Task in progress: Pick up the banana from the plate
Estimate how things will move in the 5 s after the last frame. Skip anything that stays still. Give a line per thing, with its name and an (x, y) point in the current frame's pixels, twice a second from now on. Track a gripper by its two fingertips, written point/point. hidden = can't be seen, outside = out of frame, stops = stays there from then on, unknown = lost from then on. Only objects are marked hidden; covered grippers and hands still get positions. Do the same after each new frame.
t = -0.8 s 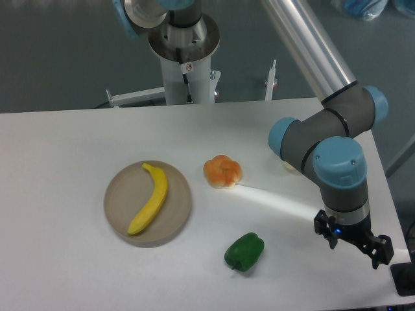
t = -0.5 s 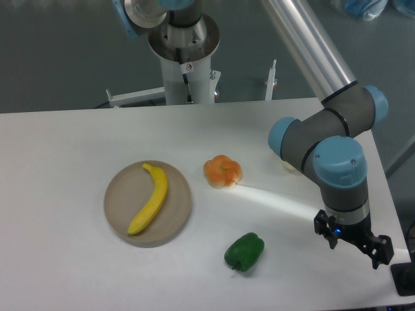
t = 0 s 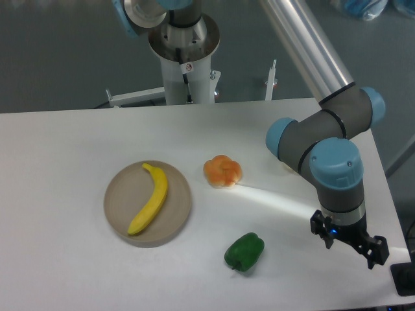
yellow banana: (152, 199) (152, 199) (152, 199) (152, 199) (152, 199) (152, 199) (152, 201) (152, 202) (161, 203) (192, 202) (227, 198)
gripper: (374, 266)/(334, 247) (347, 256)/(304, 241) (262, 225)/(220, 220) (190, 195)/(154, 188) (174, 193)/(142, 185) (174, 204)/(142, 195) (167, 204)/(148, 199) (164, 204)/(151, 200) (165, 207)/(153, 203) (222, 200)/(209, 196) (282, 195)/(268, 190)

